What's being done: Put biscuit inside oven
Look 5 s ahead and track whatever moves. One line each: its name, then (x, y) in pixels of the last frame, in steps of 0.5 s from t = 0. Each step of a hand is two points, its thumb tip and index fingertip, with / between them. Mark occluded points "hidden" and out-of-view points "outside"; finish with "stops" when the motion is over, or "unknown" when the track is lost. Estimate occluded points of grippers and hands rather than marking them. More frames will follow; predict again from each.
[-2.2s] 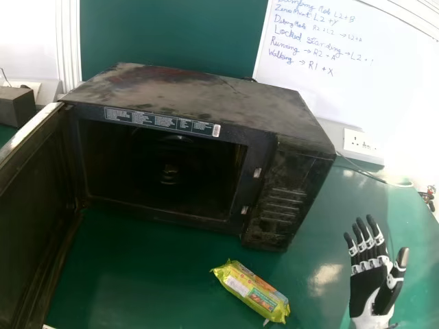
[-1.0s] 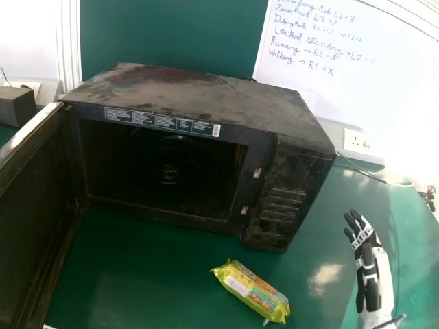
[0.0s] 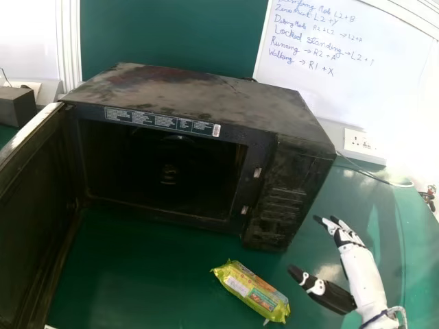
right robot hand: (289, 267)/(314, 217) (276, 277)/(305, 229) (266, 289)/(297, 240) (257, 302)/(289, 249) (252, 310)/(283, 256) (246, 311)/(277, 256) (244, 308)/(273, 254) (241, 307)/(266, 253) (235, 305)/(260, 254) (231, 309)/(256, 259) (232, 317)/(258, 268)

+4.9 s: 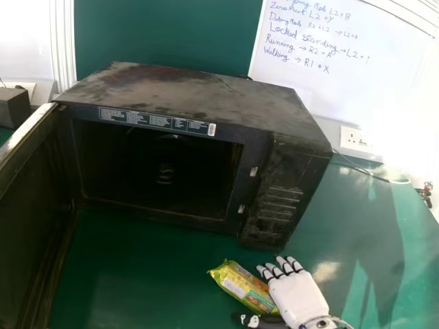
yellow-green biscuit packet: (246, 289) (246, 294) (246, 295) (246, 293) (247, 293) (248, 291) (248, 288) (247, 284) (245, 280) (244, 276) (243, 273)
right robot hand: (231, 316)/(257, 267) (235, 320)/(260, 273) (238, 321)/(261, 275) (241, 319)/(264, 280) (245, 316)/(268, 282) (249, 313)/(270, 282) (250, 309)/(269, 280) (251, 306)/(268, 278) (249, 301)/(266, 273) (248, 295)/(264, 268) (246, 292)/(263, 265)

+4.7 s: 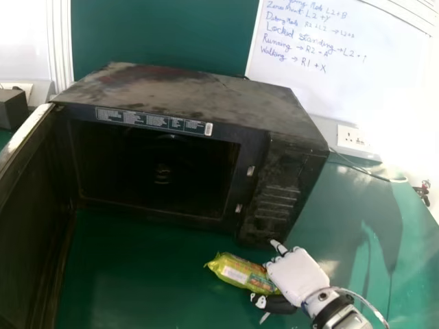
yellow-green biscuit packet: (244, 274) (242, 271) (230, 263) (217, 254) (198, 251) (177, 250) (156, 248) (151, 236) (148, 220) (150, 206) (155, 193)
right robot hand: (248, 293)/(263, 266) (246, 291)/(262, 264) (232, 283)/(251, 254) (219, 274)/(239, 244) (199, 272)/(220, 241) (179, 271)/(200, 239) (158, 270)/(179, 237) (151, 257)/(173, 226) (149, 240)/(170, 212) (150, 225)/(171, 199) (154, 211)/(175, 187)

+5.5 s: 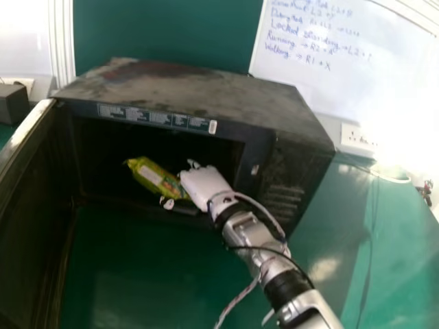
yellow-green biscuit packet: (159, 180) (162, 175) (165, 172) (170, 170) (174, 170) (175, 170) (175, 170) (174, 170) (172, 180) stops
right robot hand: (158, 197)/(178, 175) (160, 192)/(181, 172) (163, 188)/(183, 169) (167, 187)/(188, 168) (171, 185)/(191, 167) (172, 184)/(193, 167) (172, 184)/(193, 167) (172, 186)/(193, 167) (167, 195)/(189, 166) (165, 195)/(187, 164) (162, 196)/(183, 163)

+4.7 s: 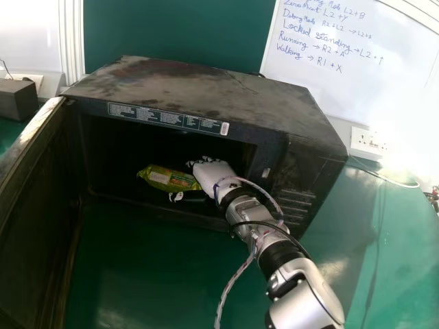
right robot hand: (164, 195)/(186, 164) (161, 196)/(181, 162) (159, 198)/(178, 162) (163, 205)/(180, 165) (166, 212)/(184, 170) (170, 223)/(188, 177) (178, 236)/(195, 185) (191, 247)/(208, 193) (203, 260)/(222, 203) (223, 273)/(246, 216) (259, 271)/(277, 222)

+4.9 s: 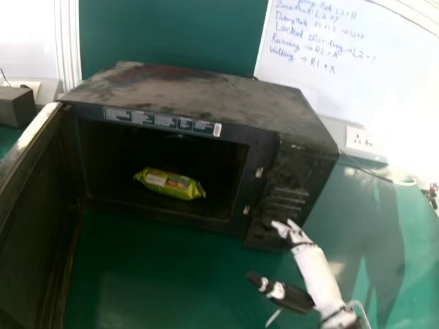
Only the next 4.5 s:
black microwave oven door: (34, 221) (34, 221) (34, 221) (34, 221) (50, 222) (77, 223) (104, 224) (122, 222) (132, 217) (143, 212)
right robot hand: (247, 275)/(271, 223) (309, 257)/(303, 220) (353, 245)/(328, 218) (370, 242)/(344, 216) (380, 238)/(353, 214) (386, 234)/(359, 212) (392, 230)/(364, 209) (394, 228)/(368, 208) (394, 229)/(370, 208) (394, 229)/(373, 208)
left robot hand: outside outside outside outside outside outside (45, 284)/(71, 202) (56, 285)/(80, 205) (73, 288)/(94, 209) (90, 291)/(109, 213)

